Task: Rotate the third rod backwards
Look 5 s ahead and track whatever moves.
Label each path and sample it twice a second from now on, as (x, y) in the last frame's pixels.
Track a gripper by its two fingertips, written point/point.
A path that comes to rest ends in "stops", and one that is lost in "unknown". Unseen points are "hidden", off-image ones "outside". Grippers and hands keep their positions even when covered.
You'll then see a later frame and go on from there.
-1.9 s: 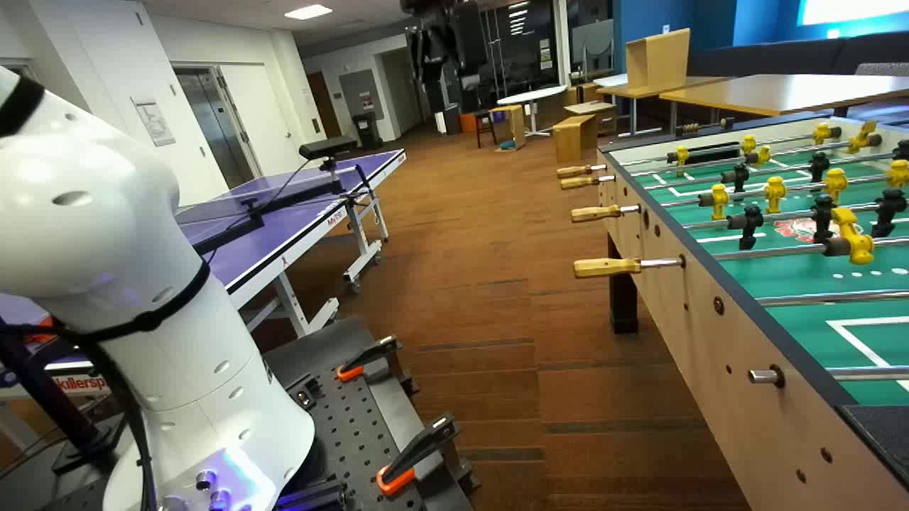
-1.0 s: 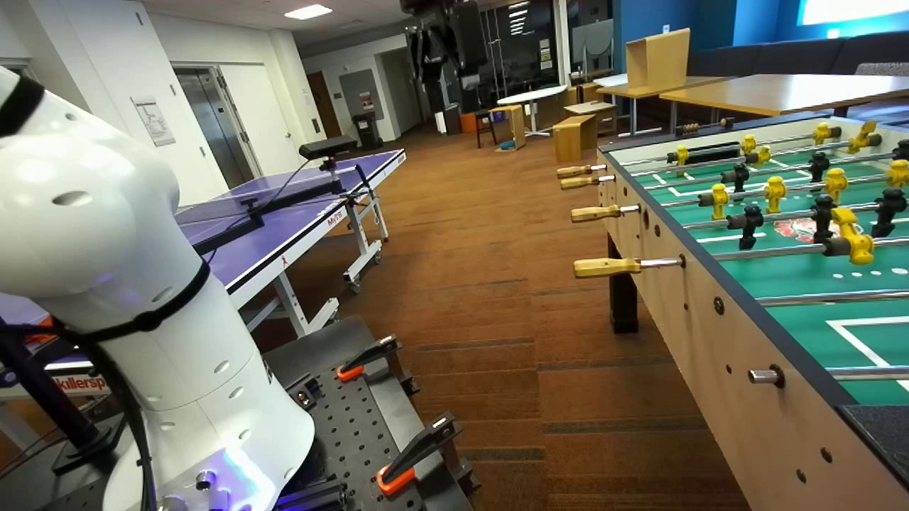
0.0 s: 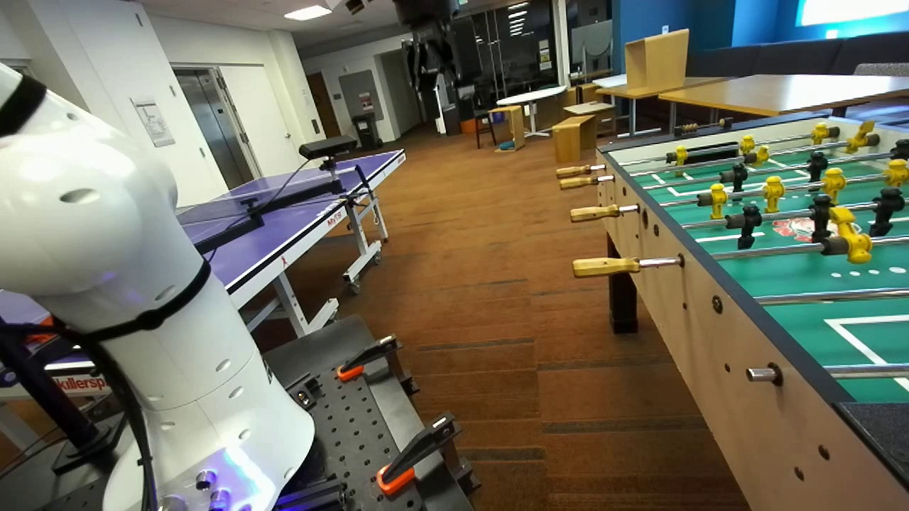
gripper: (469, 119)/(436, 118) (467, 163)/(440, 164) (494, 207)/(470, 218) (505, 225)/(482, 242) (509, 217)/(487, 247) (517, 222)/(495, 260) (544, 235)/(522, 273) (546, 241)/(524, 278) (543, 226)/(524, 262) (541, 232)/(530, 259) (541, 245)/(538, 256)

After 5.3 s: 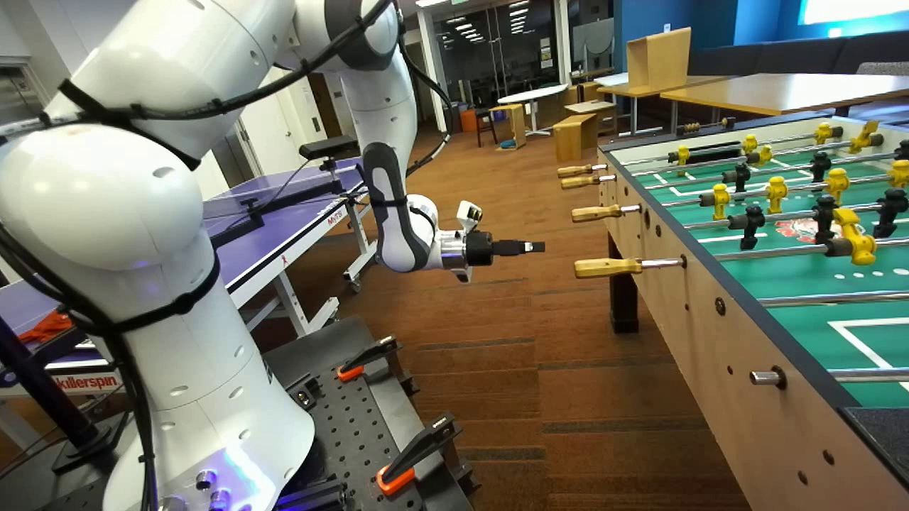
gripper: (543, 248)/(544, 248) (549, 265)/(550, 248) (554, 276)/(554, 251) (558, 280)/(556, 252) (572, 287)/(567, 254) (579, 291)/(574, 257) (582, 289)/(577, 258) (585, 284)/(580, 253) (589, 276)/(587, 262) stops

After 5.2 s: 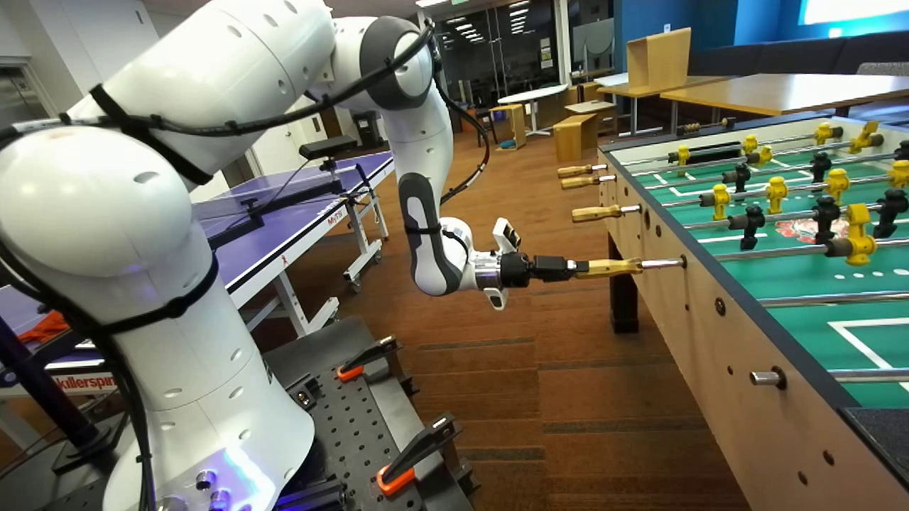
gripper: (588, 272)/(588, 267) (587, 270)/(587, 270) (587, 269)/(587, 271) (587, 266)/(588, 274) (588, 264)/(589, 278) (590, 262)/(591, 281) (590, 262)/(593, 281) (581, 270)/(582, 286) (579, 272)/(579, 289) (569, 248)/(570, 283) (560, 219)/(556, 259)

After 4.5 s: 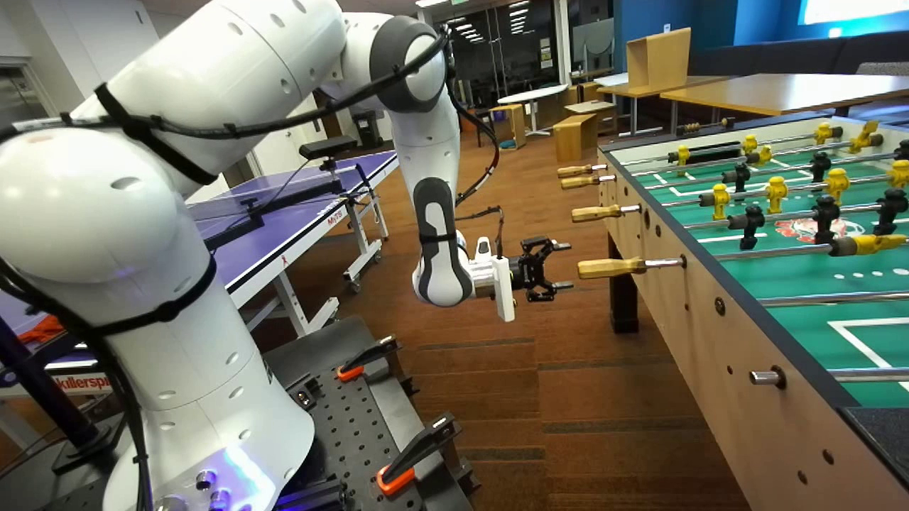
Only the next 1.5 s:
gripper: (569, 250)/(571, 284) (561, 221)/(557, 261) (552, 189)/(546, 230) (565, 172)/(552, 213)

